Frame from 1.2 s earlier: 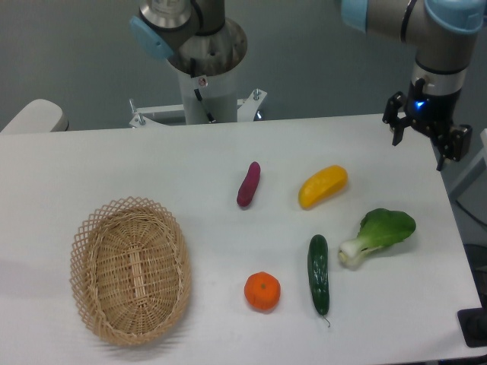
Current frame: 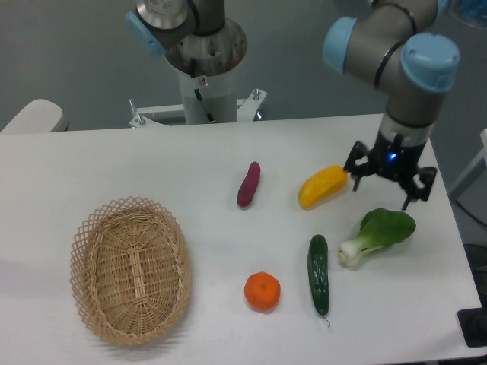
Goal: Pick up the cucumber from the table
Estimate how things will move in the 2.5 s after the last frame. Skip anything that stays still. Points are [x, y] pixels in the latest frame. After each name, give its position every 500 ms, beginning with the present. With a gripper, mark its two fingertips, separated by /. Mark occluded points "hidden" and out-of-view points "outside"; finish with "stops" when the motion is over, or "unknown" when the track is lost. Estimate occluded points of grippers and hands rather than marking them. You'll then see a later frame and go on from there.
black two-finger gripper: [355, 190]/[404, 209] [307, 222]/[354, 240] [299, 242]/[343, 258] [295, 260]/[338, 274] [305, 265]/[332, 274] [312, 268]/[329, 274]

